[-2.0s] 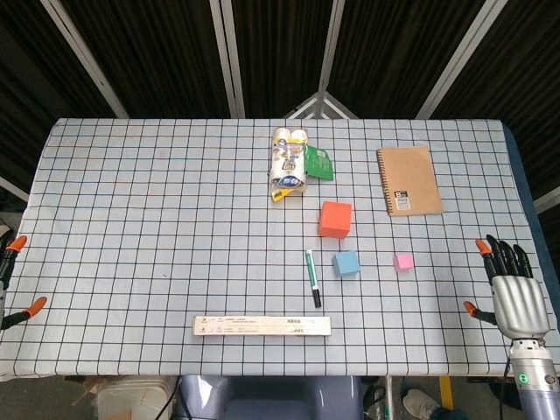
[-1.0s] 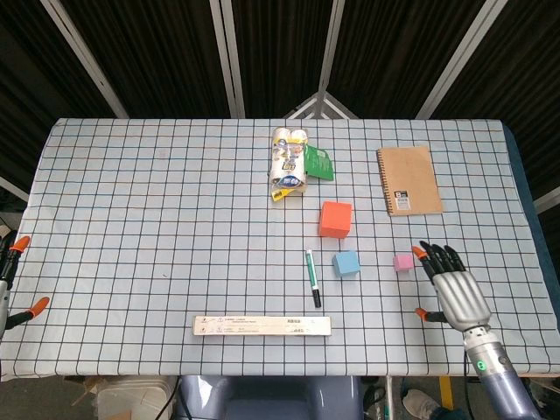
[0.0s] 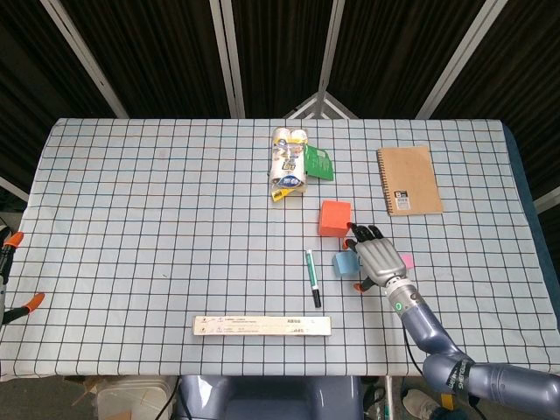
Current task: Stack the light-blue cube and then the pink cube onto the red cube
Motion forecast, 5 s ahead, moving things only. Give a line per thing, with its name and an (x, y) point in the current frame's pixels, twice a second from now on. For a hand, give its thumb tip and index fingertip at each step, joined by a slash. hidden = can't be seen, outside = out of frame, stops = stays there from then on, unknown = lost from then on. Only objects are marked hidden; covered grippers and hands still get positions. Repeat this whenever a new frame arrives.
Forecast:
light-blue cube: (347, 264) (348, 267) (350, 265) (359, 248) (348, 221) (331, 204) stops
left robot hand: (43, 295)/(21, 234) (43, 295)/(23, 234) (43, 295)/(22, 234) (41, 294)/(18, 234) (39, 292)/(15, 231) (34, 288)/(8, 227) stops
right robot hand: (355, 285)/(345, 247) (352, 281)/(345, 252) (353, 276)/(348, 251) (361, 260)/(357, 234) (348, 232)/(345, 207) (330, 214)/(329, 188) (330, 214)/(330, 188) (332, 215)/(332, 190) (331, 216)/(331, 190) (331, 218)/(331, 191) (331, 219)/(330, 185)

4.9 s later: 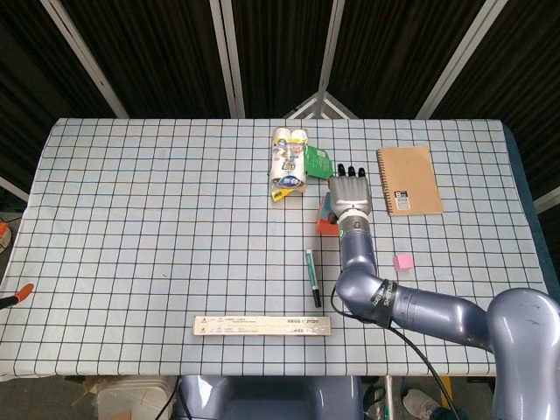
pink cube: (403, 262) (403, 262) (403, 262) (403, 262) (403, 262) (403, 262) (403, 262) (403, 262) (404, 260) (410, 241) (376, 208)
left robot hand: (32, 285)/(5, 224) (32, 285)/(5, 224) (33, 285)/(7, 225) (38, 287)/(14, 226) (37, 288)/(13, 227) (38, 288)/(13, 227) (39, 288)/(16, 228) (40, 288)/(17, 228) (43, 288)/(20, 228) (42, 288)/(19, 227) (37, 286)/(12, 226)
right robot hand: (331, 218)/(330, 186) (332, 221)/(330, 180) (339, 226)/(334, 176) (398, 250)/(397, 205) (399, 273)/(394, 242) (402, 273)/(398, 245) (402, 274)/(398, 250) (403, 271)/(400, 251) (404, 270)/(402, 250) (409, 250)/(408, 231) (374, 218)/(375, 198)

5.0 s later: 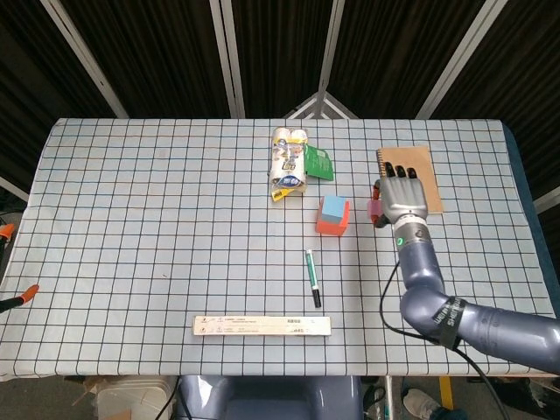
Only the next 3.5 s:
pink cube: (376, 208) (332, 198) (337, 200) stops
right robot hand: (374, 218)/(375, 198) (330, 207)/(330, 187) (335, 209)/(335, 188) (336, 210)/(335, 190) (336, 211)/(335, 191) (337, 213)/(335, 190) (338, 216)/(336, 172) (360, 239)/(353, 184)

